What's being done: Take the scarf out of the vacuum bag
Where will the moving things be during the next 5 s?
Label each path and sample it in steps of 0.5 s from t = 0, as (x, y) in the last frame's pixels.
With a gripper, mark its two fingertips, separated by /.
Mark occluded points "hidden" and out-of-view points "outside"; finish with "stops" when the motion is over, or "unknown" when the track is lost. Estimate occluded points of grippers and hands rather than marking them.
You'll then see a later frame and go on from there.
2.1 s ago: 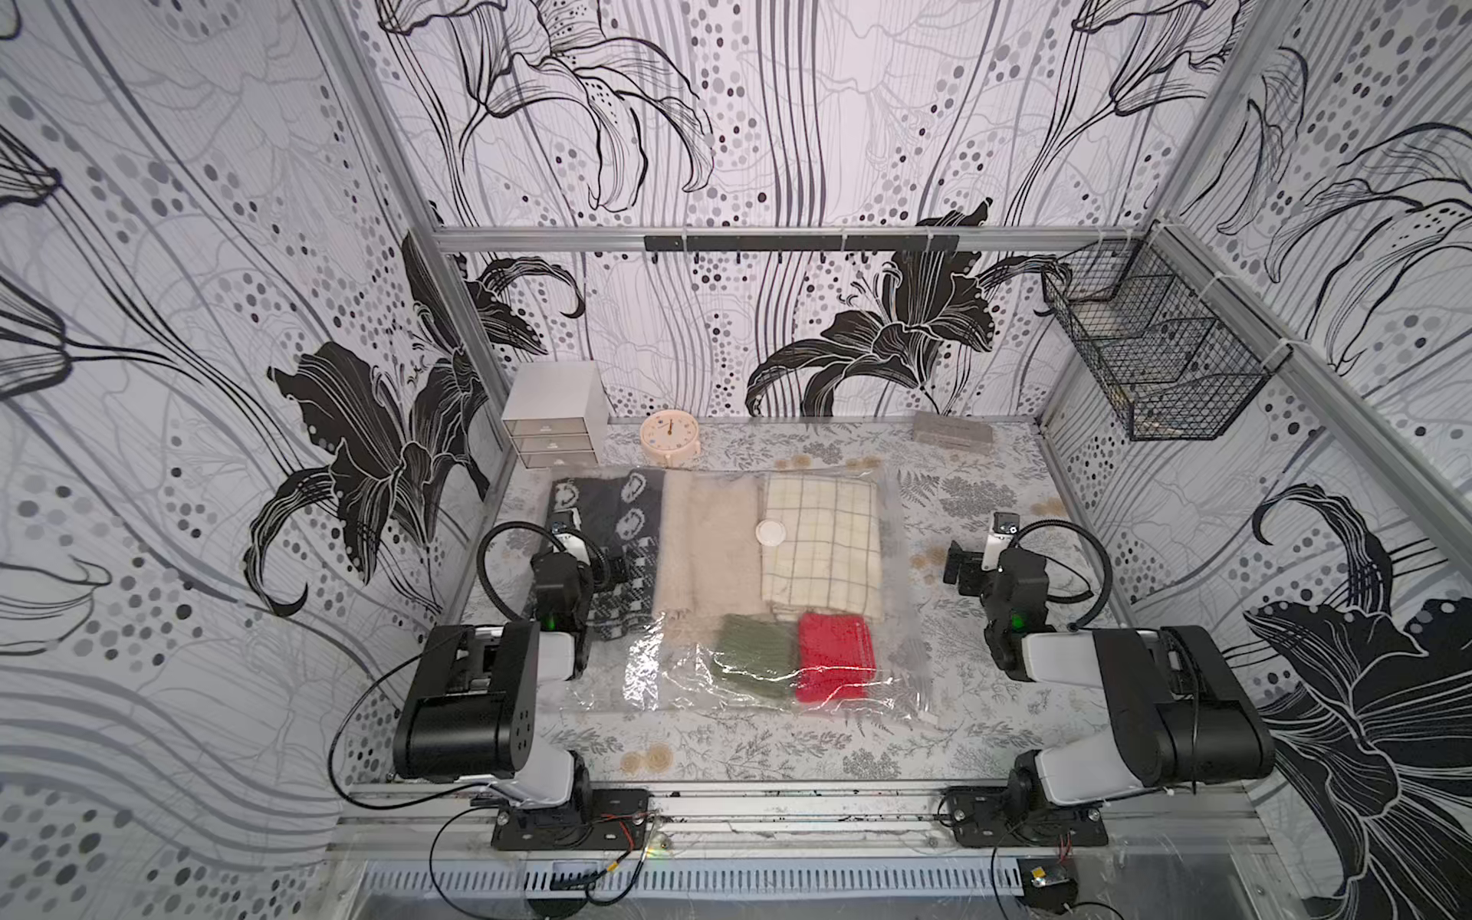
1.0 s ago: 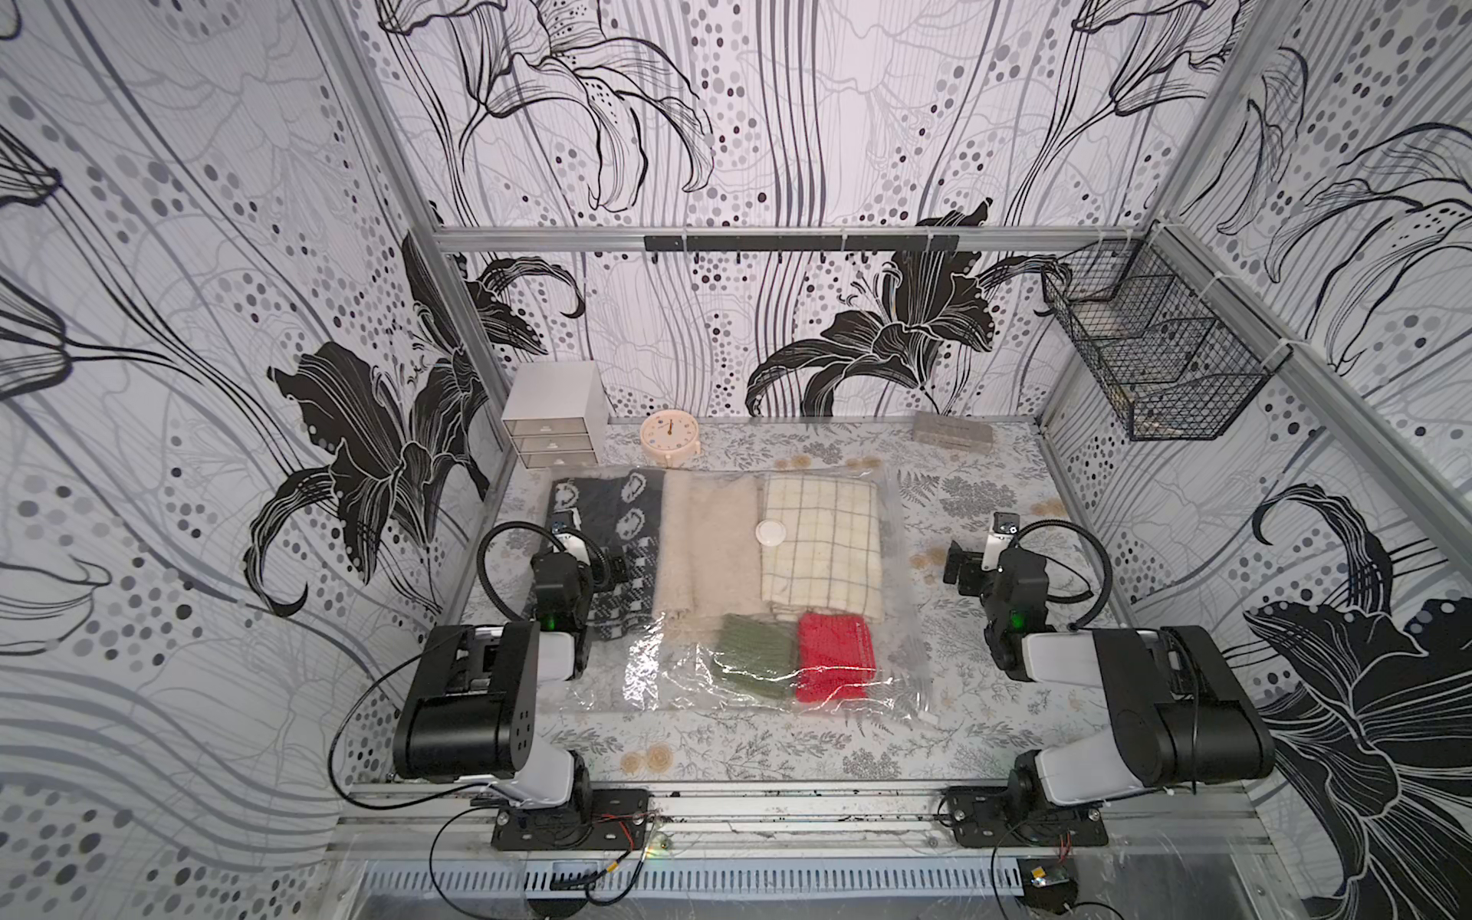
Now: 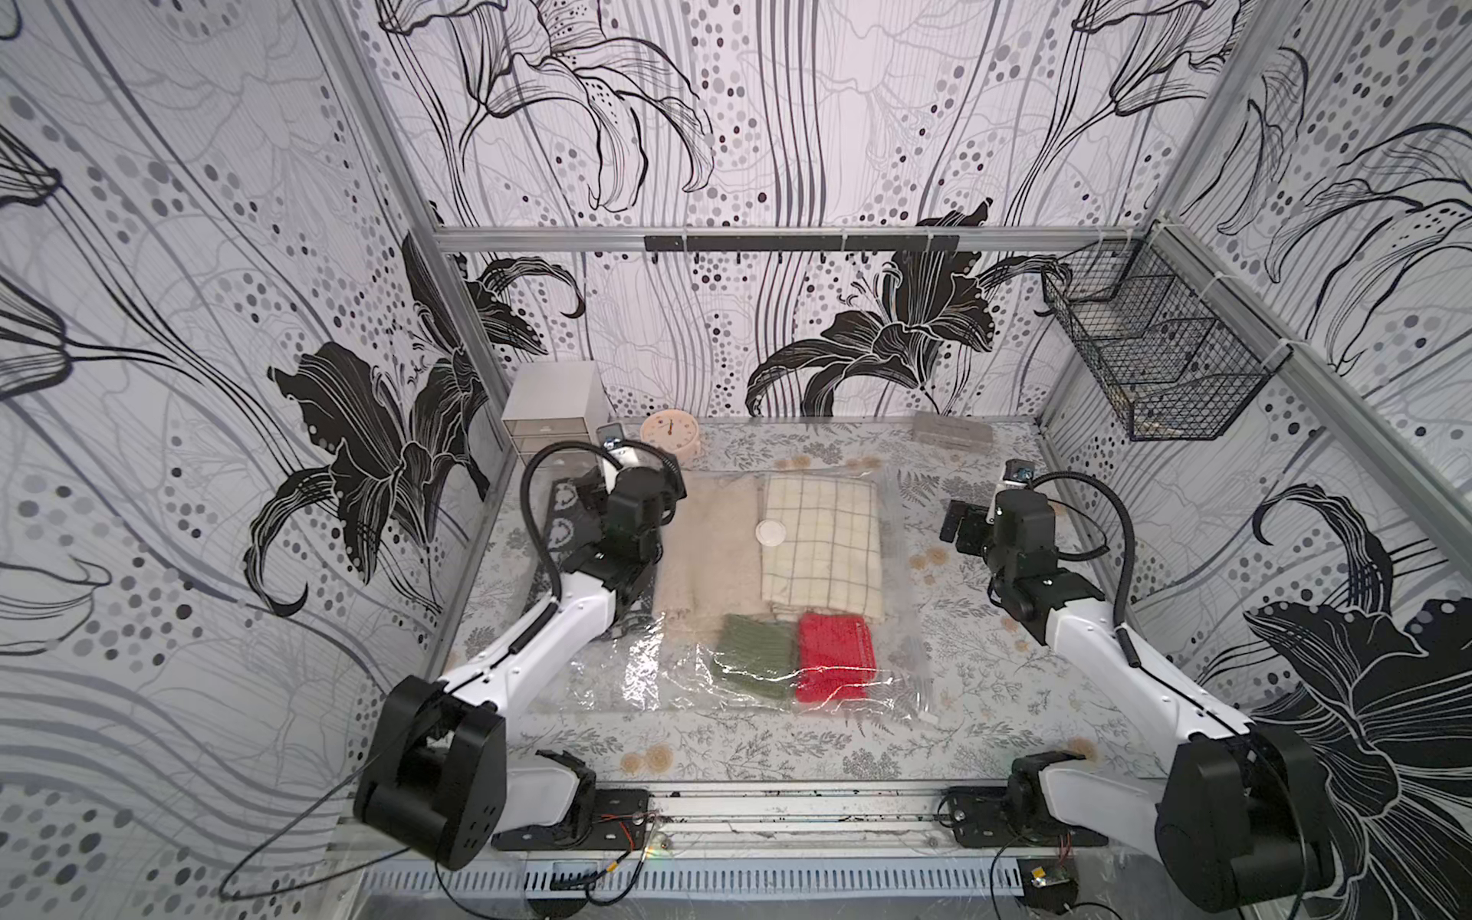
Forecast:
robot's left gripper: (599, 470)/(660, 454) (609, 503)/(668, 484) (602, 482)/(661, 462) (571, 520)/(624, 492) (547, 539)/(598, 507) (629, 536)/(679, 516) (690, 524)/(744, 523) (706, 532)/(760, 538) (789, 548)/(844, 566) (826, 565)/(879, 584) (843, 567)/(894, 585)
robot's right gripper: (953, 506)/(1012, 517) (975, 504)/(1033, 530) (936, 512)/(1000, 522) (887, 534)/(941, 535) (884, 571)/(928, 579) (872, 556)/(909, 567) (872, 560)/(907, 572) (871, 541)/(891, 548) (875, 542)/(880, 544) stops

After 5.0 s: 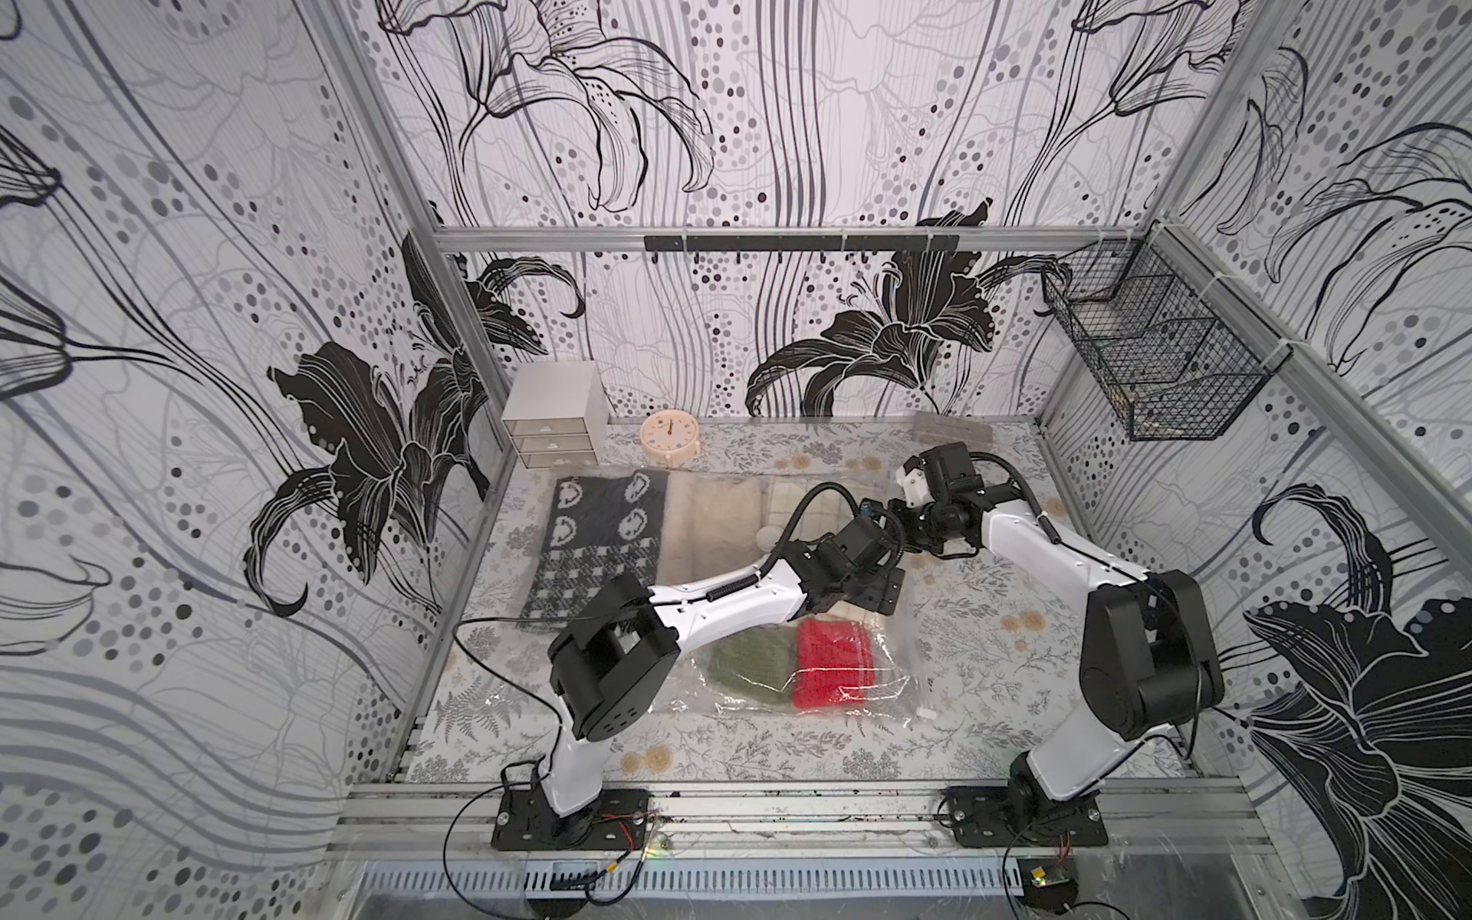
cream plaid scarf: (821, 543) (821, 543) (821, 544) (821, 545) (821, 545) (821, 545) (821, 545) (823, 546) (832, 550) (848, 554) (876, 557)
robot's left gripper: (843, 567)/(894, 585) (851, 570)/(873, 577) (847, 576)/(849, 576) (835, 571)/(837, 572) (835, 569)/(837, 569) (853, 571)/(854, 572) (857, 569)/(858, 570) (856, 570)/(857, 570) (849, 570)/(850, 570) stops
robot's right gripper: (876, 536)/(879, 537) (876, 542)/(877, 543) (865, 545)/(869, 546) (881, 548)/(903, 556) (870, 555)/(890, 564) (867, 565)/(887, 575) (861, 564)/(880, 574) (854, 550)/(854, 550) (864, 554)/(866, 555) (880, 556)/(882, 557) (909, 559)/(911, 560)

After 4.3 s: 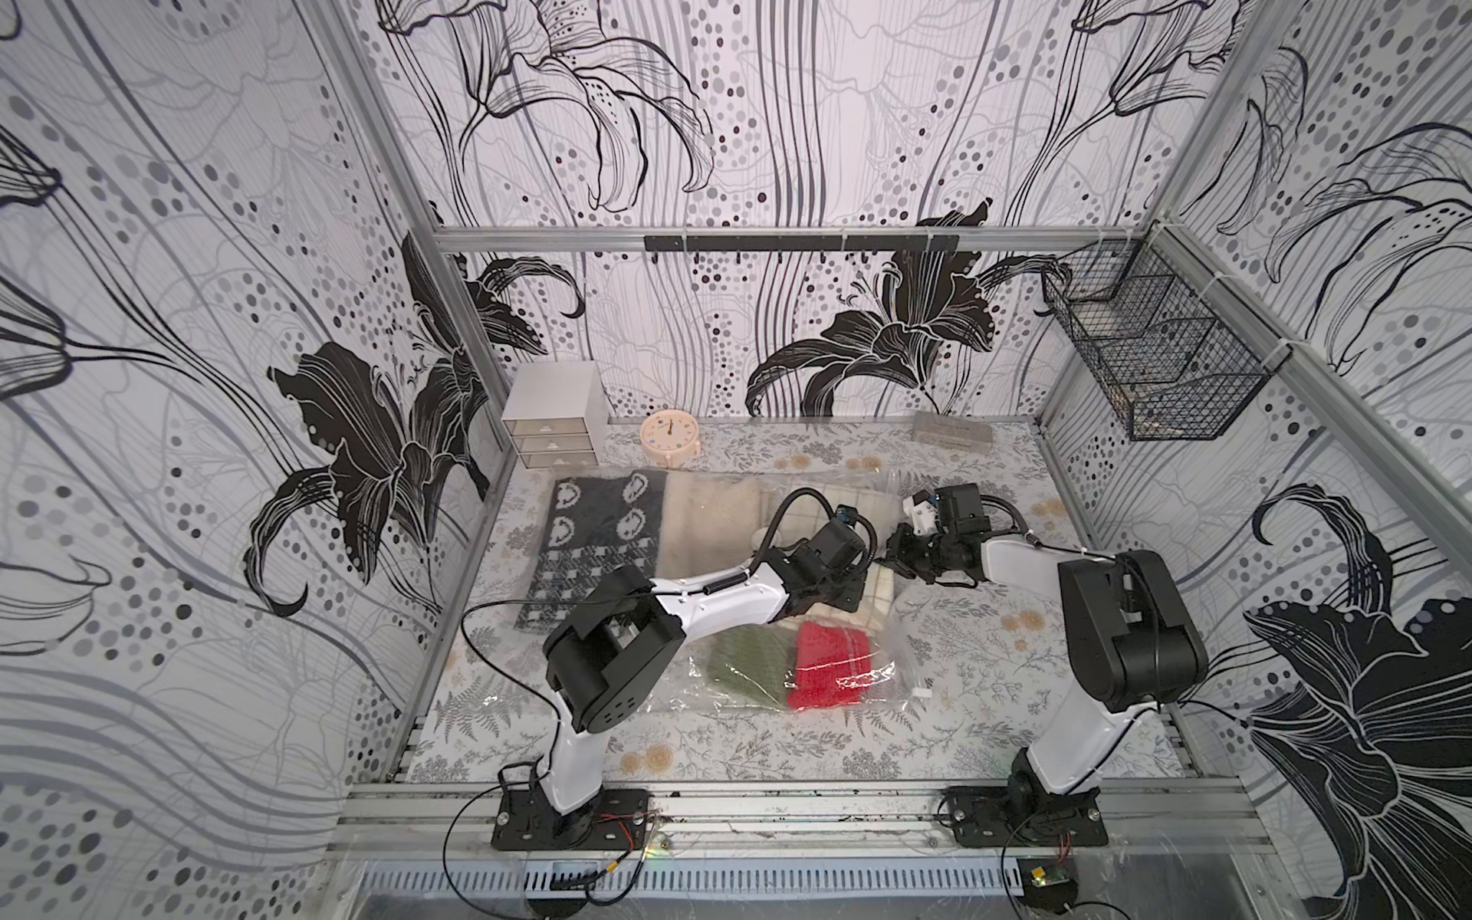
cream plaid scarf: (837, 552) (865, 556) (893, 560) (925, 567) (952, 570) (964, 571) (968, 572) (972, 571) (978, 565) (983, 560) (984, 550)
robot's right gripper: (872, 556)/(873, 557) (898, 559)/(900, 560) (927, 563)/(930, 564) (967, 568)/(969, 570) (995, 569)/(997, 571) (1006, 562)/(1026, 573) (1017, 563)/(1048, 582) (969, 610)/(994, 628) (996, 604)/(1023, 621) (963, 562)/(992, 575) (954, 573)/(981, 584)

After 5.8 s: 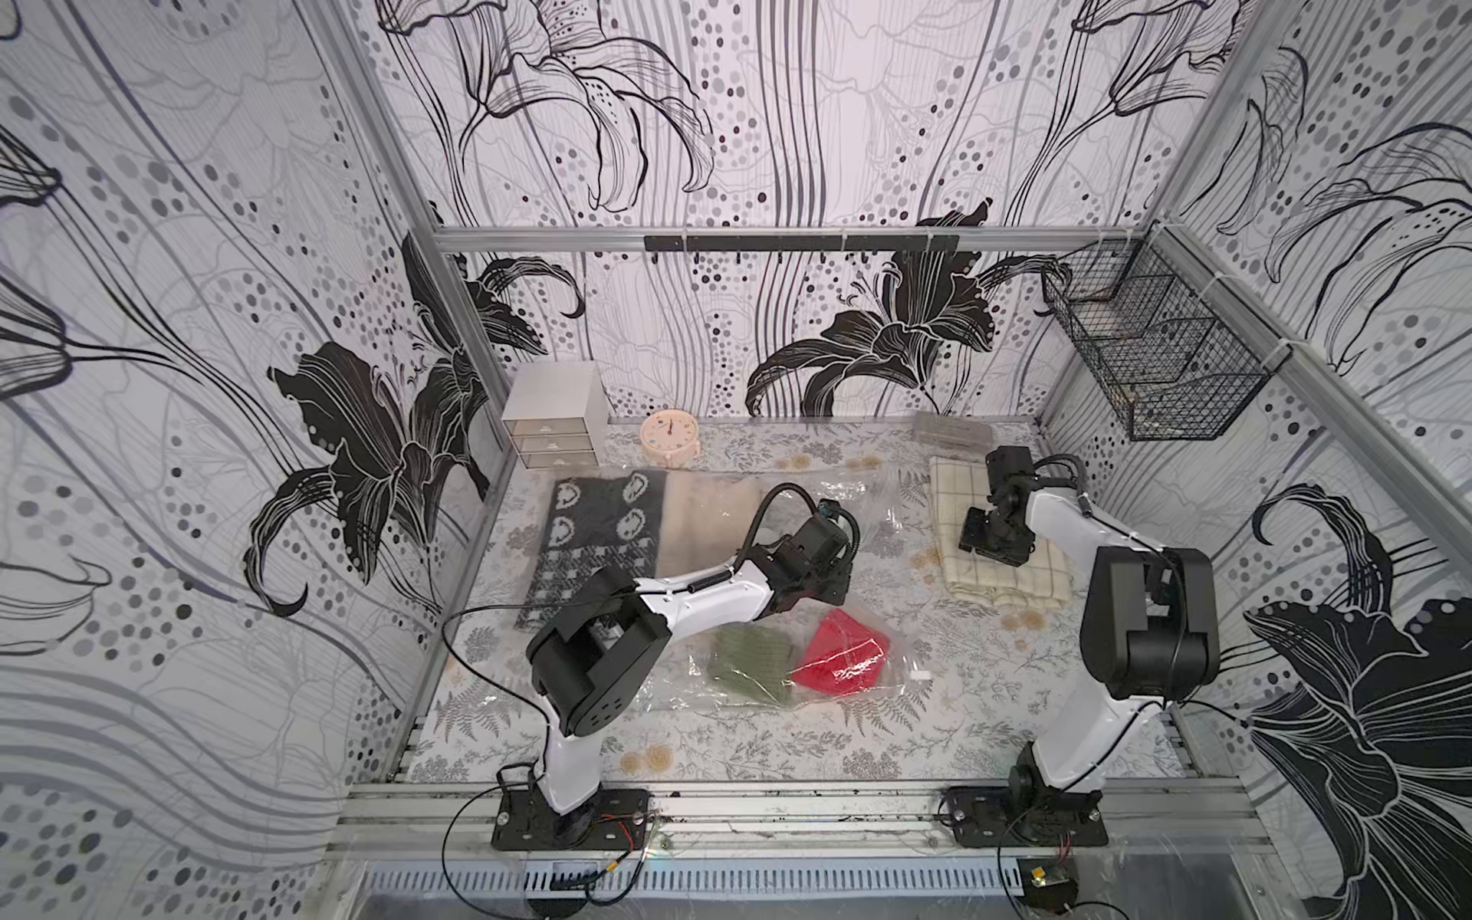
robot's right gripper: (967, 548)/(995, 556) (957, 562)/(985, 571) (976, 542)/(1003, 551) (977, 534)/(1004, 543) (947, 525)/(975, 534) (903, 586)/(926, 596) (874, 617)/(895, 628) (874, 629)/(895, 639) (867, 629)/(888, 641) (854, 641)/(875, 652) (856, 654)/(856, 654)

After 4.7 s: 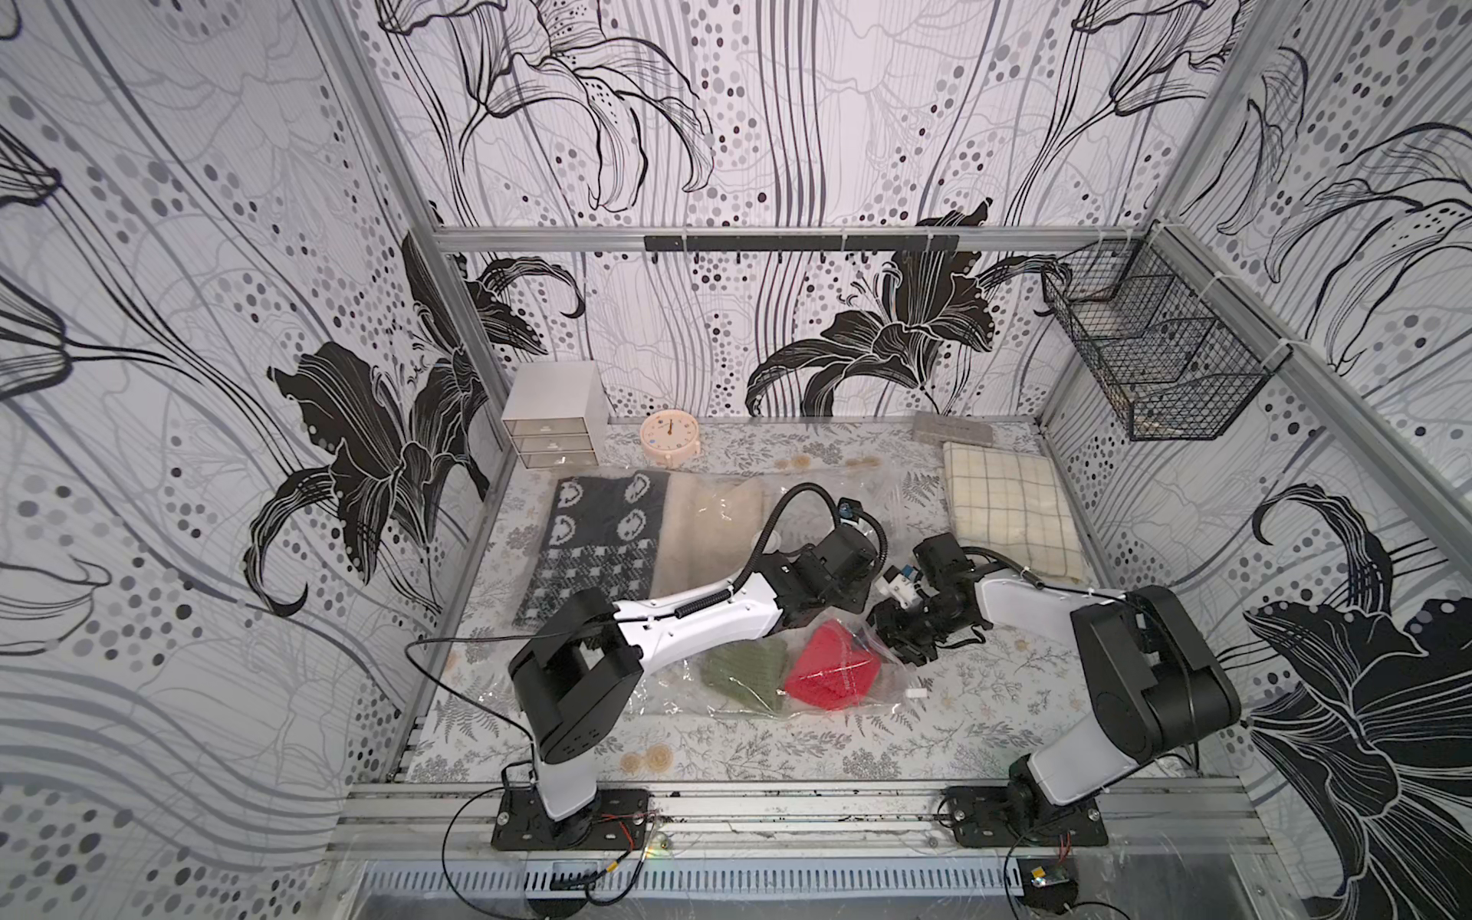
red knitted cloth: (833, 665) (841, 648) (849, 631) (856, 626) (858, 629) (852, 630) (855, 627) (876, 622) stops
robot's left gripper: (849, 570)/(850, 571) (847, 569)/(849, 569) (847, 568)/(848, 568) (843, 581)/(845, 582) (842, 594)/(844, 594) (840, 593)/(842, 594) (839, 593)/(841, 594) (839, 591)/(841, 591) (841, 599)/(843, 599) stops
robot's right gripper: (851, 648)/(871, 659) (854, 647)/(854, 647) (880, 619)/(880, 619) (888, 616)/(897, 623) (878, 603)/(898, 615) (858, 599)/(874, 613) (873, 604)/(873, 604) (897, 605)/(897, 605) (893, 605)/(911, 618) (893, 607)/(919, 624) (881, 608)/(900, 623)

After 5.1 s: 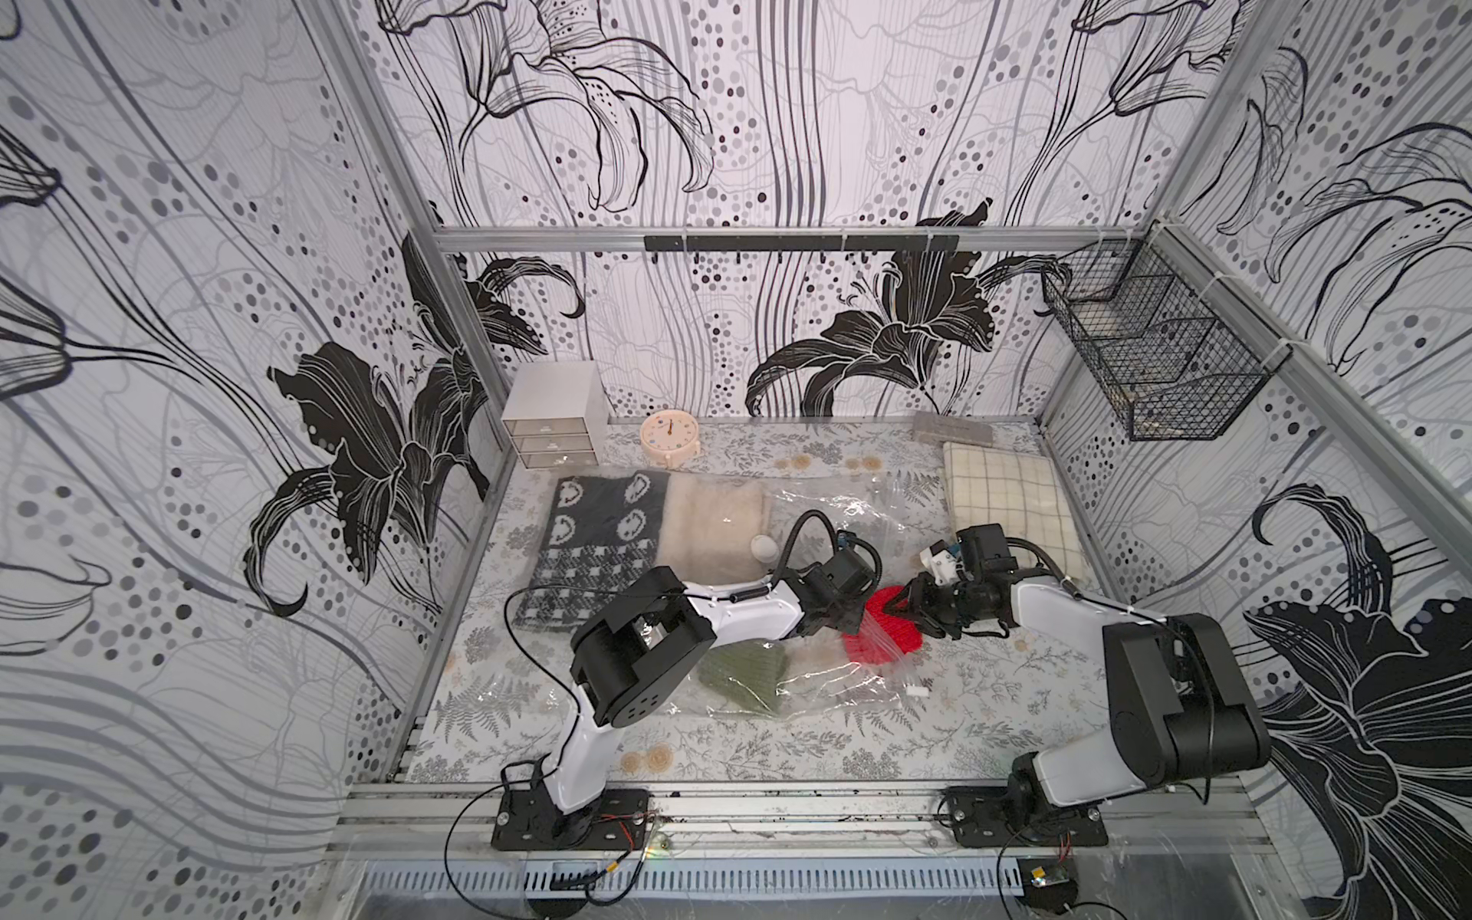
red knitted cloth: (881, 626) (890, 623) (952, 636) (1014, 649) (1038, 649) (1042, 644) (1044, 644) (1053, 649) (1055, 649) stops
robot's left gripper: (842, 604)/(844, 604) (838, 600)/(840, 600) (836, 582)/(838, 582) (836, 580)/(838, 580) stops
robot's right gripper: (884, 611)/(895, 619) (901, 614)/(902, 615) (967, 632)/(968, 633) (1037, 651)/(1039, 652) (1066, 658)/(1067, 660) (1064, 643)/(1082, 675) (1062, 642)/(1076, 658) (968, 617)/(968, 617) (985, 644)/(985, 644) (1000, 642)/(1000, 642) (1013, 620)/(1013, 620)

